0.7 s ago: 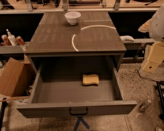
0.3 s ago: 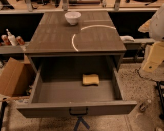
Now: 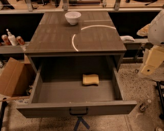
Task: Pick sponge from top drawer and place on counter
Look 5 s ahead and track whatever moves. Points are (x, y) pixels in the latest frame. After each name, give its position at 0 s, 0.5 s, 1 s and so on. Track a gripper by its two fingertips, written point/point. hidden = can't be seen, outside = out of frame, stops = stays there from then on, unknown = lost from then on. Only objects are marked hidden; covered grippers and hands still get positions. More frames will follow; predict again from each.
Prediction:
robot gripper with yellow fingers: (137, 34)/(140, 76) (125, 49)/(129, 87) (119, 56)/(123, 90) (117, 58)/(121, 91) (115, 60)/(119, 92) (105, 61)/(106, 90) (98, 61)/(97, 87) (94, 62)/(92, 86) (92, 63)/(90, 88) (91, 65)/(88, 89) (90, 67)/(88, 90)

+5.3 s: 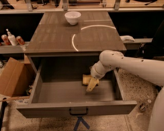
yellow sponge: (91, 80) (91, 79) (91, 79) (93, 77) (96, 74) (100, 73) (102, 73) (106, 61) (105, 46) (100, 36) (94, 31)
robot gripper with yellow fingers: (90, 68)/(88, 91) (90, 70)/(88, 88) (90, 72)/(89, 85) (91, 72)/(90, 82) (95, 68)/(94, 80) (99, 66)/(98, 79) (101, 66)/(100, 79) (104, 54)/(103, 68) (103, 39)/(102, 52) (98, 29)/(96, 42) (93, 24)/(90, 37)

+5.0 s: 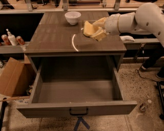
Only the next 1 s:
yellow sponge: (94, 31) (89, 31) (84, 40)
robot gripper with yellow fingers: (93, 24)/(90, 37) (91, 20)/(88, 37) (93, 16)/(88, 45)

